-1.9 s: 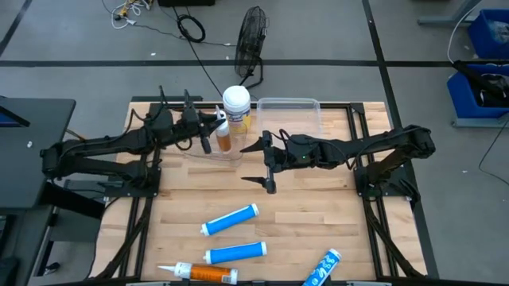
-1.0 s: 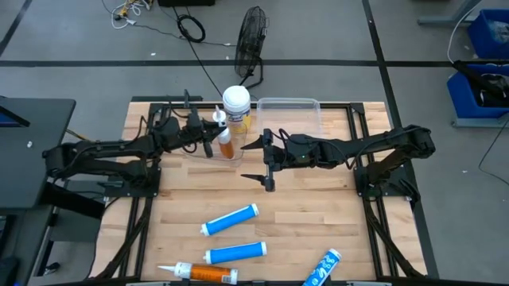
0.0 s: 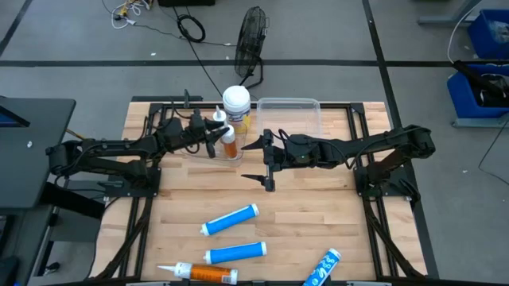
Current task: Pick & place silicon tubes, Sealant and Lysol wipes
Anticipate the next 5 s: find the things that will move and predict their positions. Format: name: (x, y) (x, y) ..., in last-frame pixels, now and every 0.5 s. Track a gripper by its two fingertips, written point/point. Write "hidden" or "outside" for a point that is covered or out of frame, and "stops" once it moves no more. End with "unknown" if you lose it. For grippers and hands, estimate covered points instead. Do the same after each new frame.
blue silicone tube: (321, 271) (321, 271) (321, 271) (321, 271) (321, 271) (321, 271) (321, 271) (321, 271) (321, 271) (316, 269) (296, 253)
robot's left gripper: (227, 123)/(229, 129) (223, 118)/(225, 124) (212, 129)/(212, 136) (209, 169)/(207, 176) (212, 187)/(209, 194) (219, 189)/(216, 196) (219, 186)/(217, 193) (220, 181)/(219, 188) stops
robot's right gripper: (241, 175)/(241, 149) (242, 176)/(242, 151) (247, 191)/(244, 165) (254, 210)/(249, 185) (271, 230)/(265, 205) (297, 249)/(289, 224) (325, 268)/(315, 243) (335, 276)/(323, 252) (334, 273)/(321, 251) (322, 267)/(314, 249) (310, 258)/(308, 246)

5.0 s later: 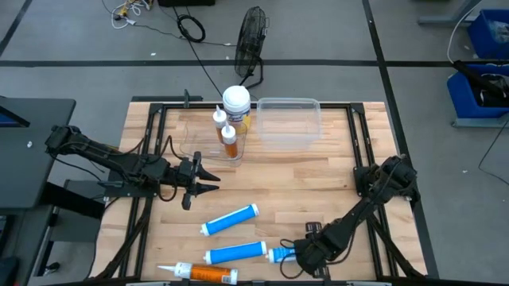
blue silicone tube: (296, 253) (286, 240) (282, 238) (278, 235) (272, 231) (266, 203) (258, 182) (254, 176) (252, 171) (249, 166) (245, 163)
blue silicone tube: (235, 253) (228, 235) (228, 233) stops
blue silicone tube: (230, 219) (230, 219) (228, 214) (225, 208) (224, 204) (222, 201) stops
robot's left gripper: (221, 180)/(219, 187) (221, 179)/(220, 186) (221, 179)/(220, 186) (221, 179)/(220, 186) (221, 177)/(219, 184) (220, 168)/(217, 186) (231, 160)/(230, 180) (243, 164)/(241, 184) (252, 166)/(249, 186) (252, 160)/(249, 180) (253, 157)/(249, 174)
robot's right gripper: (310, 258)/(308, 246) (300, 248)/(301, 235) (291, 248)/(291, 232) (284, 243)/(285, 232) (278, 240)/(279, 228) (269, 212)/(271, 200) (259, 191)/(263, 178) (255, 186)/(259, 173) (249, 184)/(253, 171) (245, 178)/(248, 164) (240, 171)/(242, 158)

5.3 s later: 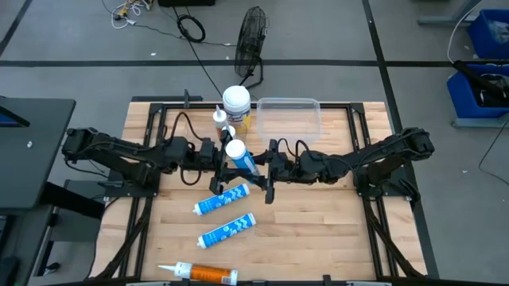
blue silicone tube: (243, 160) (246, 166) (250, 172) (254, 174) (255, 174) (255, 173) (256, 172) (267, 156) (285, 128) (291, 112) (289, 107)
robot's left gripper: (252, 158)/(250, 172) (254, 163)/(252, 177) (258, 169)/(257, 182) (261, 170)/(260, 182) (262, 170)/(261, 182) (262, 170)/(261, 182) (262, 167)/(261, 183) stops
robot's right gripper: (239, 172)/(241, 159) (247, 181)/(250, 160) (265, 180)/(266, 160) (261, 180)/(262, 157) (255, 176)/(255, 155) (253, 173)/(254, 156) (253, 172)/(253, 159) (263, 156)/(265, 143) (285, 124)/(293, 112) (289, 99)/(298, 90) (281, 97)/(290, 89)

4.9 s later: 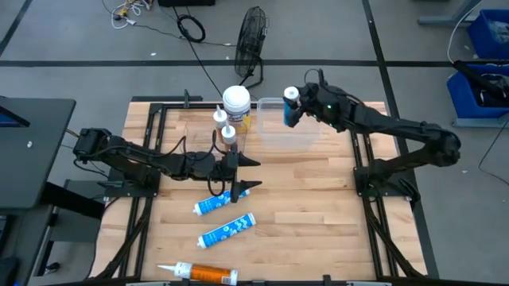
blue silicone tube: (290, 106) (283, 107) (278, 112) stops
robot's left gripper: (260, 165)/(261, 183) (260, 165)/(261, 183) (260, 165)/(261, 183) (260, 165)/(261, 183) (260, 165)/(261, 183) (260, 165)/(261, 183) (259, 166)/(260, 184) (241, 162)/(243, 178) (226, 160)/(227, 177) stops
robot's right gripper: (284, 97)/(293, 89) (279, 94)/(287, 87) (273, 102)/(280, 96) (269, 103)/(276, 96) (269, 104)/(278, 96) (269, 103)/(279, 94) (270, 108)/(278, 94) (267, 184)/(263, 165) (260, 229)/(252, 212) (248, 233)/(239, 217) (233, 240)/(224, 224)

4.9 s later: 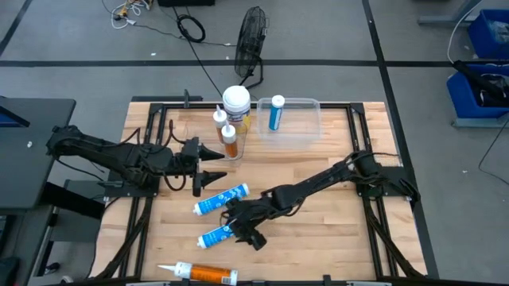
blue silicone tube: (227, 231) (227, 231) (226, 231) (225, 233) (224, 237) (229, 226) (237, 211) (228, 198) (220, 184) (216, 175) (221, 175)
robot's left gripper: (225, 157)/(227, 173) (224, 160)/(226, 177) (224, 160)/(226, 177) (224, 159)/(226, 176) (225, 155)/(227, 174) (203, 150)/(201, 175) (204, 152)/(204, 177) (214, 171)/(212, 197) (226, 165)/(225, 191) (229, 167)/(228, 185) (236, 168)/(235, 185)
robot's right gripper: (236, 240)/(226, 224) (237, 236)/(229, 221) (239, 234)/(231, 220) (239, 235)/(234, 225) (237, 238)/(232, 227) (246, 235)/(239, 222) (250, 212)/(245, 196) (240, 195)/(237, 178) (226, 182)/(223, 166) (222, 184)/(220, 168) (229, 187)/(226, 165)

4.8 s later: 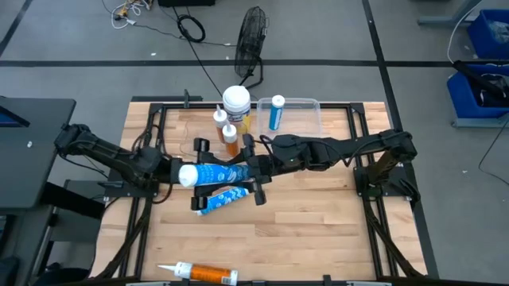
blue silicone tube: (217, 174) (226, 176) (232, 175) (240, 183) (239, 183) (240, 182) (243, 177) (245, 173) (248, 168) (257, 155) (276, 133)
robot's left gripper: (232, 165)/(232, 183) (239, 171)/(238, 187) (243, 174)/(243, 187) (249, 180)/(249, 193) (249, 181)/(249, 193) (249, 181)/(249, 193) (250, 179)/(249, 194) (249, 170)/(250, 185) (248, 168)/(250, 186) (245, 162)/(250, 183) (243, 158)/(249, 178)
robot's right gripper: (224, 184)/(221, 167) (244, 190)/(242, 170) (259, 192)/(258, 172) (250, 185)/(250, 158) (238, 190)/(238, 163) (236, 187)/(235, 169) (239, 187)/(237, 174) (250, 173)/(250, 159) (251, 168)/(252, 154) (257, 159)/(260, 145) (271, 135)/(277, 124)

